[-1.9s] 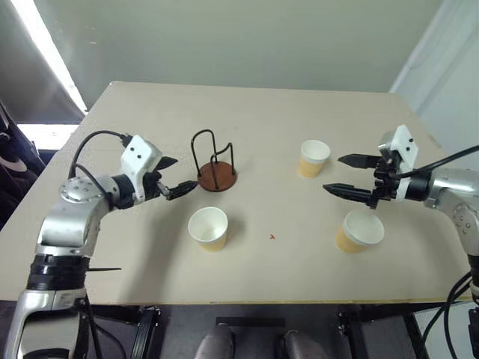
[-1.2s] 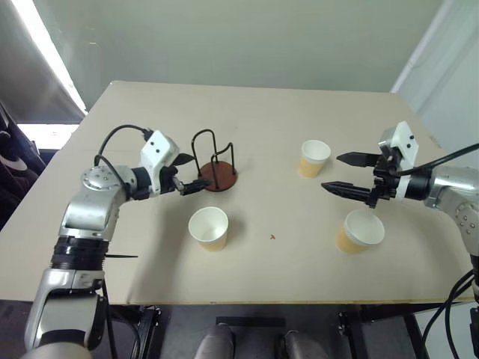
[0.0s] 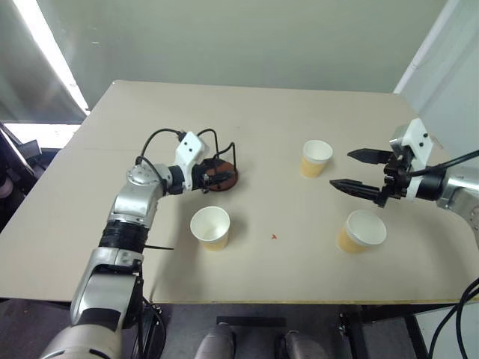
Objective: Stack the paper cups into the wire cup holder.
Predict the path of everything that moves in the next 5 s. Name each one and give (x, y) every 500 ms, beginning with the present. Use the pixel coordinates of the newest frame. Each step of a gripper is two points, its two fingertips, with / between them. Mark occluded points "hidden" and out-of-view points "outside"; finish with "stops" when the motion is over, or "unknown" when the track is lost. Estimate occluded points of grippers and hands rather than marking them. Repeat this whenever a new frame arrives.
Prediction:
wire cup holder with wooden base: (217, 163) (220, 157) (246, 180) (272, 208) (283, 215) (285, 218) (281, 216) stops
left gripper: (228, 165)/(235, 174) (230, 160)/(233, 164) (254, 184)/(256, 188) (279, 215)/(281, 219) (289, 223)/(290, 228) (296, 216)/(293, 239) (287, 190)/(285, 226) (272, 141)/(284, 176) (217, 144)/(230, 174) stops
right gripper: (347, 154)/(329, 182) (349, 155)/(331, 182) (355, 160)/(340, 192) (365, 166)/(352, 203) (367, 164)/(355, 202) (368, 163)/(356, 201) (366, 161)/(353, 199) (355, 138)/(341, 175) (329, 144)/(323, 179) (324, 150)/(322, 182) (319, 152)/(318, 181)

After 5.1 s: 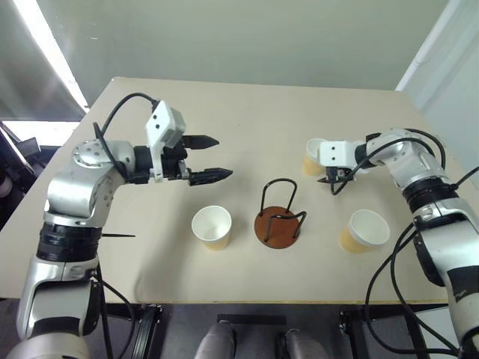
tan paper cup: (316, 159) (320, 160) (317, 142) (300, 175) (294, 190) (281, 213) stops
tan paper cup: (362, 231) (362, 231) (362, 231) (362, 231) (362, 231) (362, 231) (362, 231) (362, 231) (361, 230) (351, 214) (316, 161)
left gripper: (220, 143)/(234, 172) (223, 141)/(237, 171) (232, 150)/(240, 184) (239, 151)/(244, 187) (239, 150)/(245, 186) (240, 151)/(246, 187) (246, 156)/(250, 194) (251, 160)/(254, 199) (252, 162)/(254, 203) (245, 162)/(247, 201) (237, 161)/(239, 198)
right gripper: (318, 153)/(317, 181) (319, 169)/(317, 173) (324, 152)/(318, 163) (310, 184)/(305, 197) (303, 191)/(304, 209) (294, 173)/(307, 216) (313, 180)/(321, 222) (339, 210)/(348, 249) (355, 229)/(362, 261) (352, 222)/(347, 232) (321, 173)/(314, 185)

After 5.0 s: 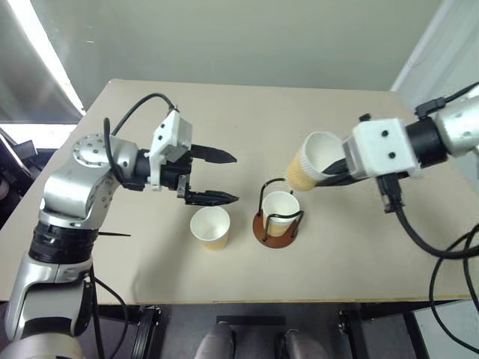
tan paper cup: (316, 161) (293, 179) (290, 188) (281, 209) stops
tan paper cup: (210, 228) (210, 228) (210, 228) (210, 228) (210, 228) (210, 228) (210, 228) (210, 228) (209, 224) (207, 217) (204, 210)
left gripper: (237, 161)/(239, 198) (235, 158)/(237, 197) (236, 139)/(239, 181) (235, 138)/(239, 179) (221, 174)/(220, 218) (215, 201)/(208, 243) (212, 214)/(201, 255) (209, 227)/(194, 266) (209, 228)/(197, 259) (208, 224)/(203, 243) (206, 220)/(208, 226)
right gripper: (321, 173)/(314, 185) (299, 191)/(296, 202) (297, 198)/(295, 208) (278, 201)/(293, 225) (265, 160)/(268, 193) (256, 147)/(257, 180) (250, 138)/(249, 170) (244, 129)/(242, 160) (260, 142)/(258, 172) (286, 167)/(286, 197) (313, 192)/(314, 221)

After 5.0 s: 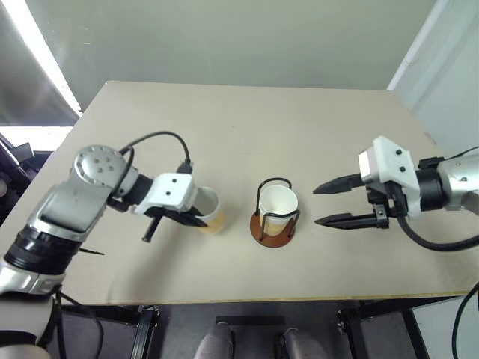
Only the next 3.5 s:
tan paper cup: (204, 210) (232, 187) (263, 169) (275, 174) (279, 182) (285, 195) (285, 206) (285, 206)
left gripper: (206, 220)/(208, 226) (231, 195)/(235, 203) (260, 176)/(266, 185) (273, 179)/(278, 188) (276, 188)/(279, 198) (286, 188)/(275, 208) (288, 184)/(268, 221) (265, 140)/(260, 181)
right gripper: (313, 192)/(314, 221) (318, 193)/(319, 221) (324, 194)/(325, 221) (325, 194)/(326, 221) (323, 194)/(324, 221) (324, 197)/(325, 224) (337, 165)/(335, 192) (338, 172)/(338, 200)

